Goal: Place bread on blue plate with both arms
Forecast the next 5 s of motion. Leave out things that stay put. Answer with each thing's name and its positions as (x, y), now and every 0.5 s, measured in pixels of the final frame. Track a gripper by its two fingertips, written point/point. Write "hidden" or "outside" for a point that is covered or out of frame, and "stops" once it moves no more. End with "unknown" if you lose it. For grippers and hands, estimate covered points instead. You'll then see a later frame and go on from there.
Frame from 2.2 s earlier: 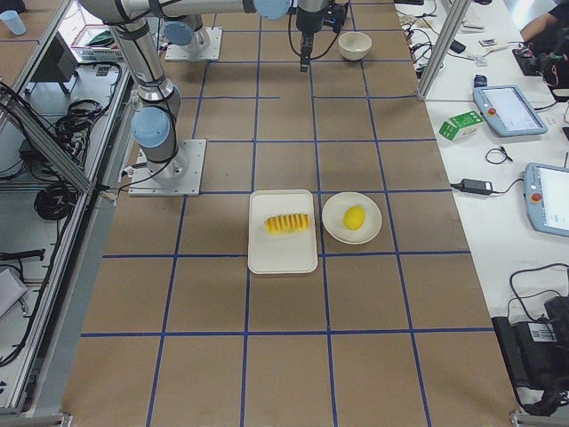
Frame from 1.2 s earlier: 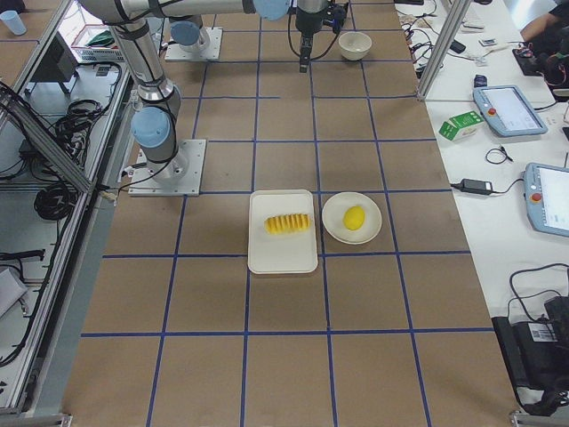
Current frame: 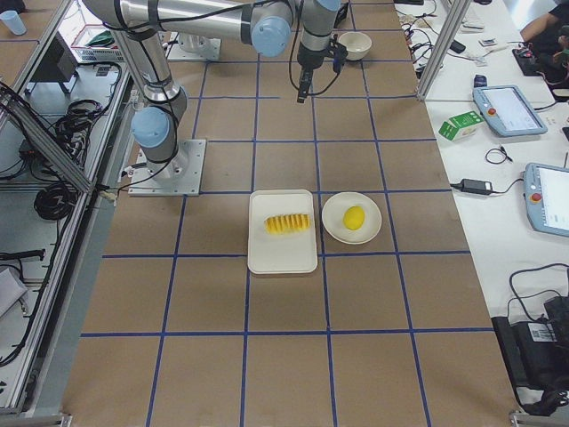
ridged yellow bread: (287, 223) (287, 223) (287, 223) (287, 223) (287, 223) (287, 223) (292, 219) (302, 210) (316, 179) (329, 146) (328, 130)
blue plate: hidden hidden hidden hidden hidden hidden hidden hidden hidden (287, 7) (297, 43)
right gripper: (300, 102)/(301, 93) (301, 151)/(302, 141) (301, 197)/(302, 187) (296, 212)/(297, 201) (290, 227)/(291, 215) (288, 233)/(289, 221) (293, 227)/(294, 216) (303, 216)/(304, 206) (316, 184)/(317, 174) (329, 149)/(329, 140) (328, 134)/(328, 126)

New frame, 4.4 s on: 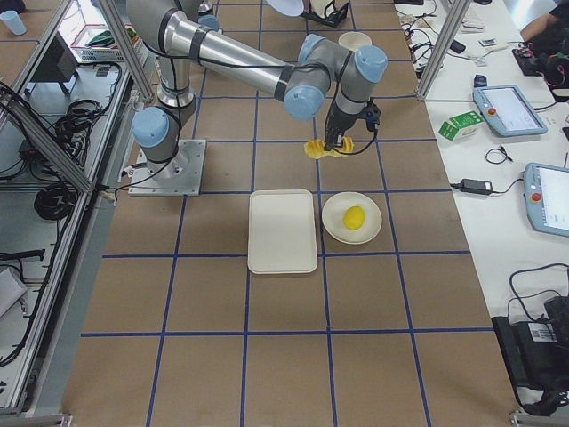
ridged yellow bread: (329, 148) (328, 132) (327, 117) (324, 104) (321, 87) (317, 81) (312, 78) (309, 81) (306, 84) (303, 89) (302, 90)
blue plate: (285, 2) (296, 39) (306, 76) (307, 87) (305, 93) stops
right gripper: (329, 151)/(329, 142) (328, 136)/(328, 127) (327, 120)/(327, 113) (324, 107)/(324, 100) (320, 90)/(321, 84) (316, 84)/(317, 78) (312, 80)/(312, 74) (308, 83)/(309, 77) (305, 87)/(306, 81) (302, 92)/(303, 86) (307, 90)/(307, 83)
left gripper: outside outside (309, 68)/(309, 72) (309, 70)/(309, 74) (311, 72)/(311, 77) (312, 64)/(312, 70) (314, 55)/(314, 61) (313, 51)/(313, 56) (311, 47)/(311, 53) (310, 49)/(310, 55) outside

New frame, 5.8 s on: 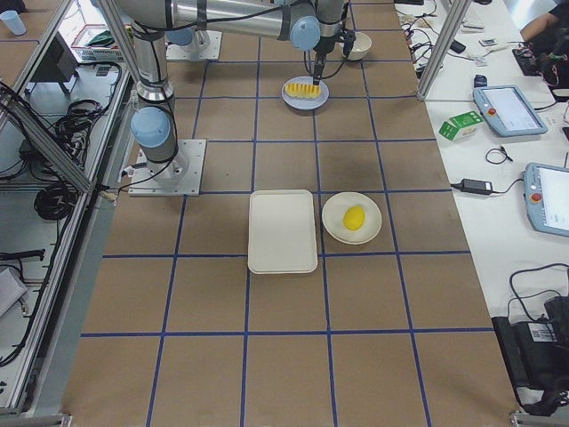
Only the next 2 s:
right gripper: (317, 85)/(317, 77) (310, 83)/(310, 75) (304, 81)/(304, 73) stops

